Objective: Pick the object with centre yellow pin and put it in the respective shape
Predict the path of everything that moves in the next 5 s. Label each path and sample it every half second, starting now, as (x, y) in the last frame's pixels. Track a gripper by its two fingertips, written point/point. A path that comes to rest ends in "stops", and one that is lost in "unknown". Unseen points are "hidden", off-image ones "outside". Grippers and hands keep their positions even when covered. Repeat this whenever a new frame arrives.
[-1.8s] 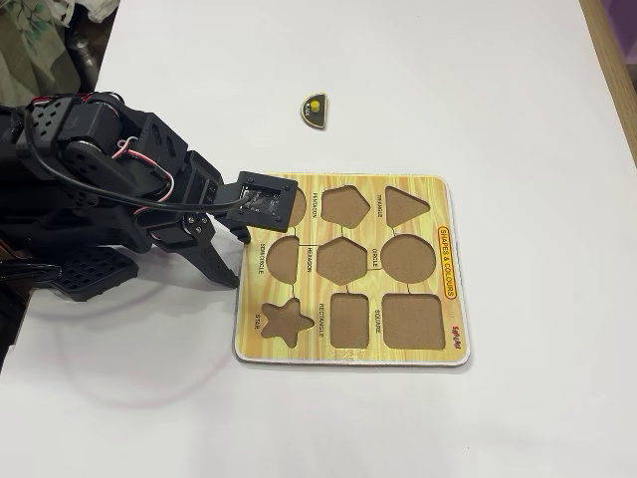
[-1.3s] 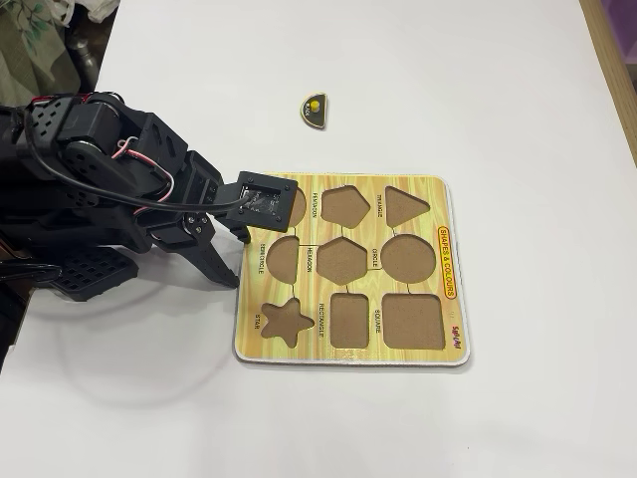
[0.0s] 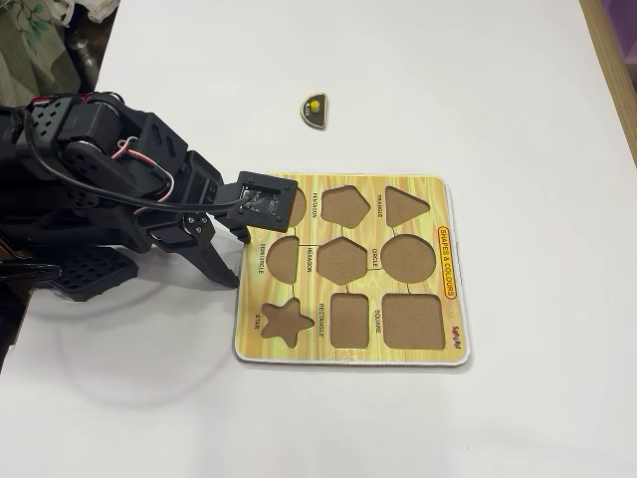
gripper: (251, 247)/(240, 284) (251, 247)/(240, 284) (251, 246)/(239, 284) (251, 246)/(239, 284) (251, 237)/(239, 276) (272, 188)/(264, 231) (295, 106)/(307, 142) (281, 74)/(303, 100) (285, 66)/(309, 88) (283, 90)/(306, 111) (289, 102)/(311, 123)

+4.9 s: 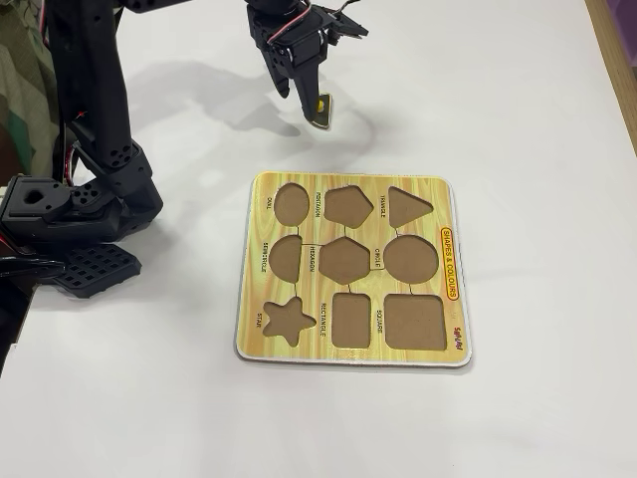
gripper: (285, 102)/(307, 123) (307, 88)/(329, 109) (307, 98)/(329, 119) (306, 105)/(327, 126) (306, 108)/(327, 129) (306, 108)/(327, 129) (310, 111)/(323, 125) (311, 109)/(324, 123) (312, 114)/(329, 133) (310, 111)/(325, 132) (304, 118)/(317, 139)

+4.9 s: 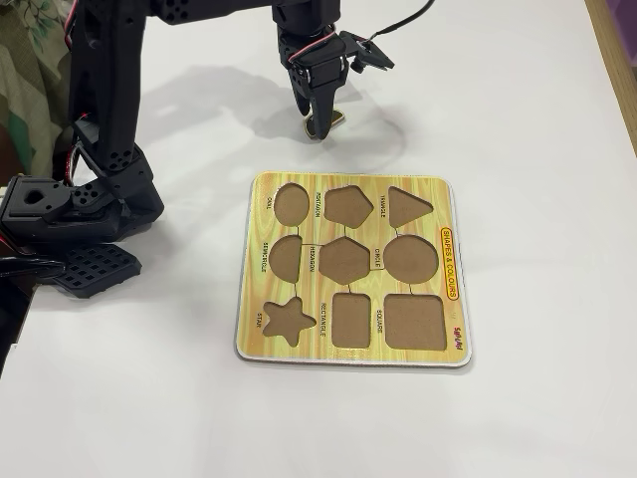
black semicircle piece with yellow pin: (322, 122) (322, 122) (322, 122) (320, 119) (312, 119) (302, 125) (300, 148) (295, 170) (290, 192) (274, 210) (257, 227)
gripper: (303, 118)/(317, 139) (314, 113)/(328, 133) (314, 112)/(322, 124) (314, 111)/(316, 115) (307, 111)/(310, 115) (298, 118)/(301, 122) (290, 146)/(293, 150) (284, 164)/(288, 166) (289, 188)/(294, 190) (266, 208)/(272, 208) (257, 222)/(263, 223)

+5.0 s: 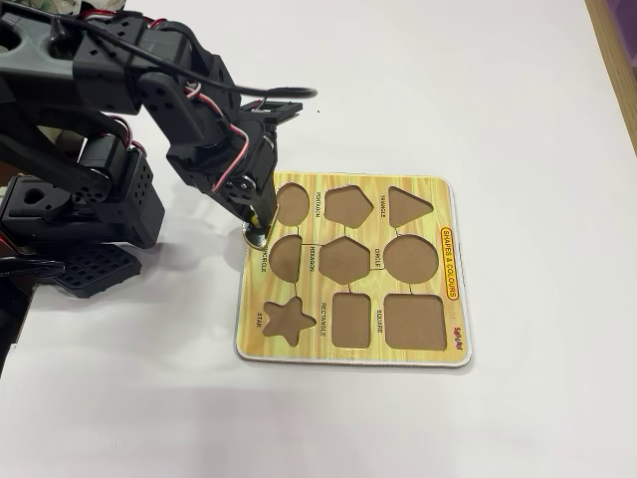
black semicircle piece with yellow pin: (257, 227) (267, 234) (277, 240) (278, 246) (282, 248) (278, 253) (280, 258) (285, 264) (289, 267) (290, 263) (292, 258)
gripper: (257, 222)/(263, 223) (275, 231)/(281, 231) (281, 236)/(287, 236) (276, 243)/(282, 243) (280, 245)/(286, 245) (274, 251)/(280, 251) (277, 256)/(283, 256) (286, 261)/(292, 261) (287, 264)/(293, 264) (288, 259)/(294, 259) (289, 254)/(295, 254)

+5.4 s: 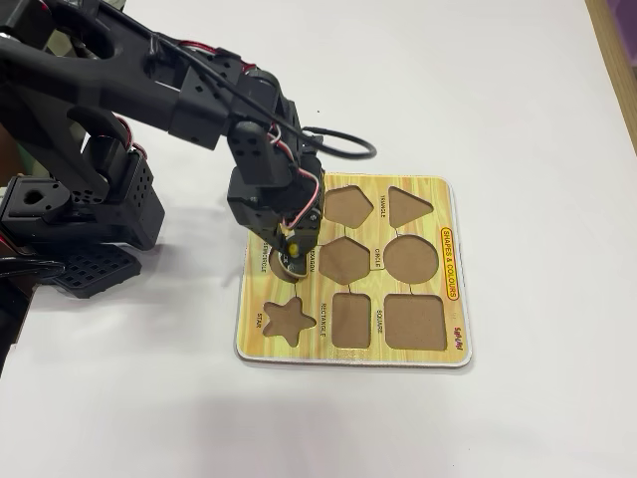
gripper: (290, 249)/(296, 249) (289, 248)/(295, 248) (287, 248)/(293, 248) (280, 248)/(286, 248) (279, 251)/(285, 252) (280, 252)/(324, 257) (327, 221)/(370, 228) (337, 182)/(366, 206) (314, 178)/(324, 214) (308, 180)/(307, 223) (302, 209)/(300, 250)

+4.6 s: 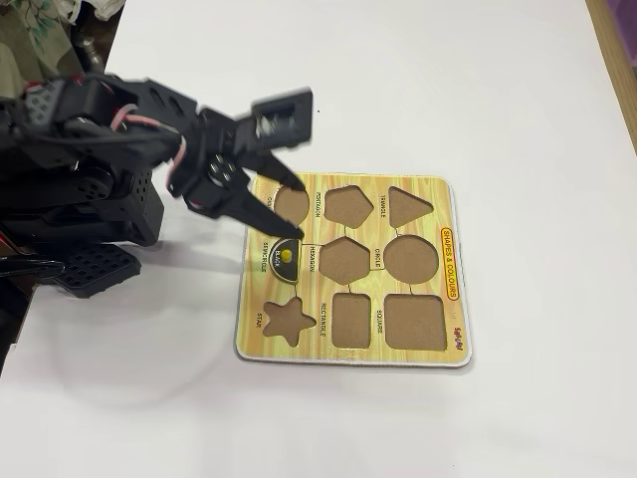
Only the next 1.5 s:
gripper: (308, 193)/(307, 235) (279, 222)/(277, 261) (250, 232)/(247, 270) (250, 232)/(247, 270)

